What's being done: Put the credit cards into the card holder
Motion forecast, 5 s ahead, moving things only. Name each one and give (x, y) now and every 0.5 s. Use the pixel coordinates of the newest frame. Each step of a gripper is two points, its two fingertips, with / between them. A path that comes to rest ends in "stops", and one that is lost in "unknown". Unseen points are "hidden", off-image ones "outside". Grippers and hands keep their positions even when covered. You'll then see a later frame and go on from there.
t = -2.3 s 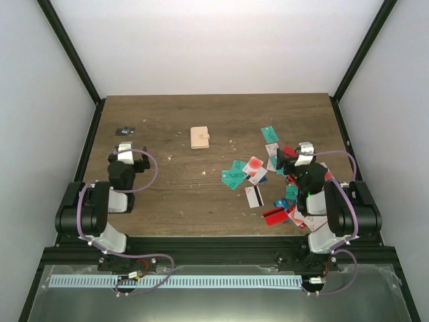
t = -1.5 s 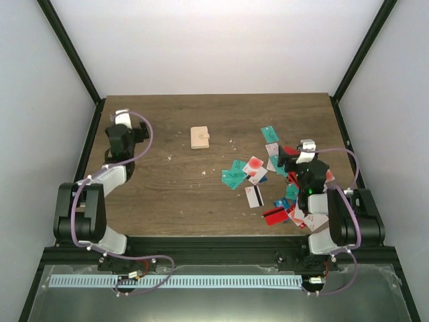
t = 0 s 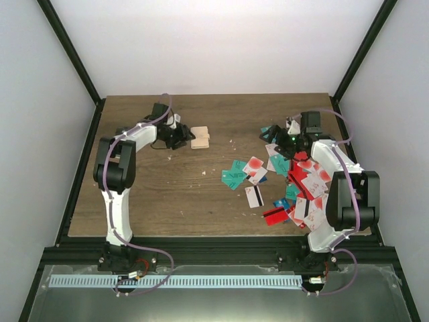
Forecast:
beige card holder: (200, 138) (202, 137) (200, 152) (194, 175) (188, 197) (186, 206) (186, 206) (192, 204) (196, 203) stops
robot's left gripper: (185, 142)/(193, 137) (194, 147)/(196, 146) (194, 157)/(194, 157) (188, 202)/(189, 201) (169, 222)/(182, 212) (171, 218)/(184, 212) (172, 212)/(182, 208) (182, 210)/(187, 208) (185, 208)/(189, 206) (188, 207)/(190, 206) (190, 206)/(190, 205)
robot's right gripper: (260, 136)/(275, 148) (259, 142)/(274, 155) (255, 146)/(270, 159) (245, 174)/(261, 185) (246, 184)/(264, 194) (232, 183)/(255, 187) (215, 192)/(239, 191) (210, 192)/(235, 190) (210, 195)/(233, 191) (203, 200)/(224, 197) (202, 201)/(222, 197)

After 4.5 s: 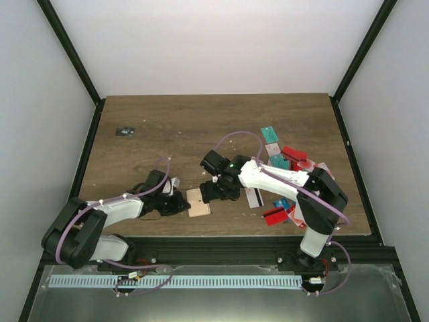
robot's right gripper: (203, 200)/(224, 197) (202, 201)/(222, 197) (201, 204)/(221, 200) (195, 201)/(214, 196) (196, 205)/(216, 199) (199, 204)/(219, 197) (202, 200)/(223, 193) (227, 189)/(249, 183) (208, 185)/(228, 183) (195, 204)/(215, 200) (208, 203)/(219, 199)

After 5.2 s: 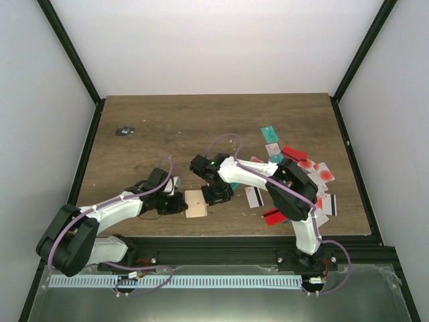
beige card holder: (195, 203) (196, 204) (197, 204) (198, 203) (200, 203) (201, 201) (204, 199) (210, 197) stops
robot's left gripper: (187, 207)/(187, 207) (187, 208)/(188, 208) (188, 207)/(189, 207) (189, 201)/(197, 200) (194, 207)/(205, 208) (196, 209)/(207, 211) (195, 204)/(204, 205) (193, 197)/(202, 197) (189, 192)/(199, 191) (204, 187)/(212, 188) (205, 189)/(205, 189)
robot's right gripper: (212, 204)/(220, 202) (213, 203)/(218, 202) (214, 203)/(214, 203) (217, 207)/(218, 207) (215, 205)/(216, 205) (215, 204)/(215, 204) (217, 204)/(217, 204) (223, 209)/(224, 209) (227, 212)/(228, 212) (228, 209)/(228, 209) (234, 207)/(235, 207)

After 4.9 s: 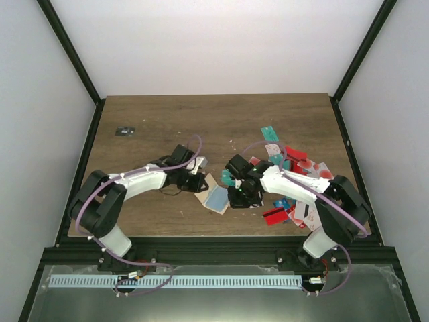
beige card holder: (213, 195) (202, 203) (196, 207) stops
red card with black stripe: (276, 215) (276, 215) (276, 215) (276, 215) (276, 215) (276, 215) (276, 215) (275, 215) (274, 216) (269, 218) (259, 229)
robot's left gripper: (207, 187)/(208, 188) (190, 200)/(190, 200) (181, 204)/(185, 203) (180, 194)/(189, 192) (189, 178)/(200, 176) (218, 176)/(227, 177) (224, 186)/(233, 187) (219, 193)/(228, 194) (214, 197)/(222, 198) stops
robot's right gripper: (234, 206)/(234, 206) (227, 206)/(228, 206) (224, 199)/(232, 200) (233, 188)/(246, 189) (257, 179)/(277, 186) (267, 187)/(290, 200) (268, 202)/(289, 218) (266, 209)/(285, 226) (262, 210)/(279, 225) (258, 220)/(269, 229) (241, 233)/(255, 240)

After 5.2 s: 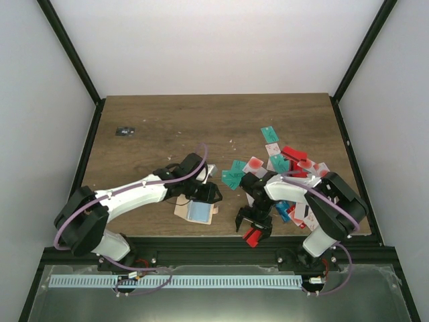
red card with black stripe: (254, 235) (262, 227) (265, 224) (265, 224) (265, 224) (265, 224) (265, 224) (258, 224) (250, 223) stops
robot's left gripper: (214, 197)/(222, 198) (233, 206)/(240, 209) (243, 210)/(249, 213) (245, 211)/(251, 214) (233, 213)/(240, 216) (233, 211)/(239, 215) (231, 213)/(238, 215) (229, 213)/(236, 216) (229, 214)/(236, 216) (241, 204)/(248, 207) (241, 210)/(250, 214)
robot's right gripper: (237, 230)/(258, 240) (244, 222)/(266, 231) (259, 216)/(277, 226) (265, 218)/(278, 224) (248, 219)/(261, 226) (250, 210)/(264, 217) (270, 214)/(285, 223) (261, 220)/(274, 228) (242, 227)/(255, 235) (253, 225)/(266, 233) (261, 232)/(276, 242)

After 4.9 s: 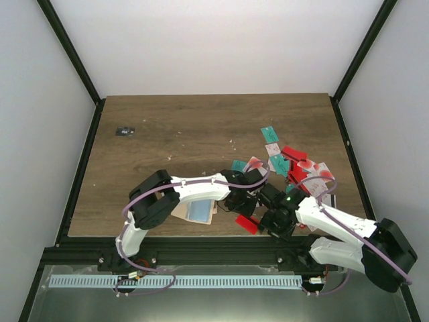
red card with black stripe: (248, 224) (248, 224) (248, 224) (248, 224) (248, 224) (248, 225) (248, 225) (245, 227) (241, 231) stops
robot's left gripper: (242, 210)/(250, 213) (236, 209)/(245, 214) (235, 213)/(243, 219) (236, 218)/(244, 224) (243, 211)/(251, 215) (252, 214)/(259, 218) (256, 216)/(263, 219) (251, 219)/(258, 222) (242, 219)/(250, 223) (235, 214)/(242, 218) (234, 220)/(237, 222)
robot's right gripper: (261, 232)/(276, 241) (262, 238)/(277, 248) (257, 229)/(273, 242) (255, 221)/(270, 235) (256, 207)/(272, 220) (260, 207)/(275, 221) (258, 209)/(273, 223) (253, 214)/(268, 227) (246, 214)/(260, 227) (239, 210)/(253, 222) (236, 215)/(250, 225)

